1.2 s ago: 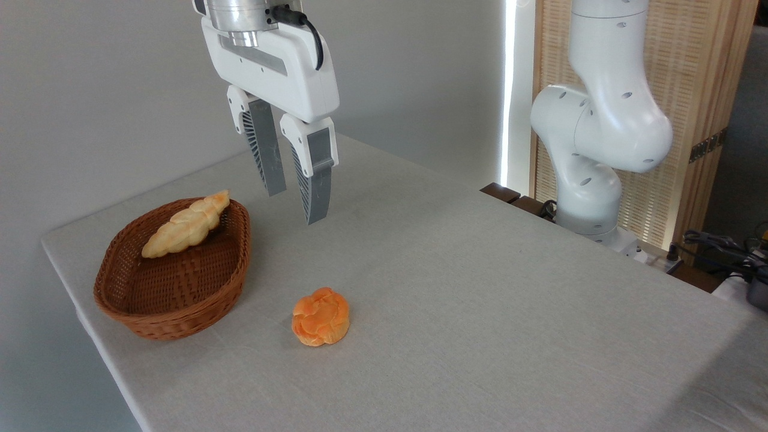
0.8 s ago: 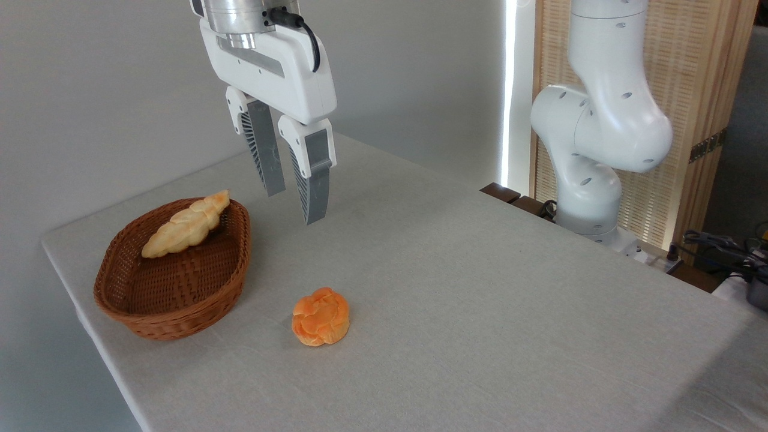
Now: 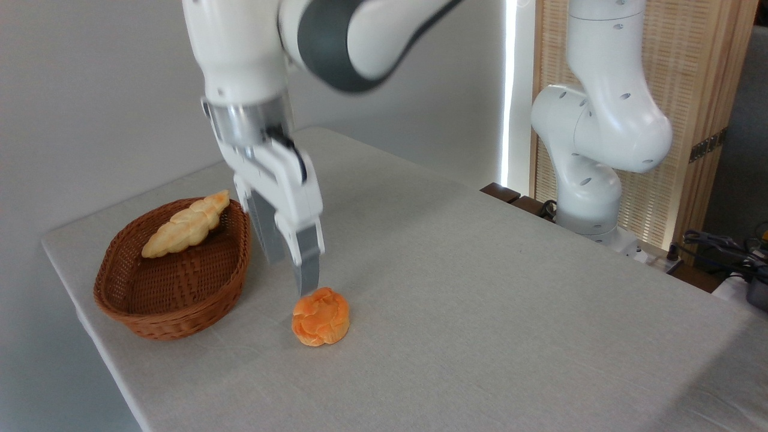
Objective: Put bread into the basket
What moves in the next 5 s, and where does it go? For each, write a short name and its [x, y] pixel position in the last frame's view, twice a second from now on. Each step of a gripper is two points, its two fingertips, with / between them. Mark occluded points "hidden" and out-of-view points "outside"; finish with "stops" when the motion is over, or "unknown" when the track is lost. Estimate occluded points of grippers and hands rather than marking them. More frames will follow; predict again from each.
round orange bread roll: [320, 317] [320, 317] [320, 317] [319, 314] [265, 293] [211, 271] [172, 265] [164, 275] [171, 290] stops
white gripper with gray fingers: [275, 263]/[308, 293] [299, 284]/[324, 319] [310, 295]/[332, 323] [313, 300]/[330, 322] [260, 275]/[277, 294] [207, 250]/[224, 267] [168, 243]/[185, 259] [160, 255]/[177, 273] [156, 251]/[180, 279] [215, 217]/[246, 245] [265, 194]/[304, 224]

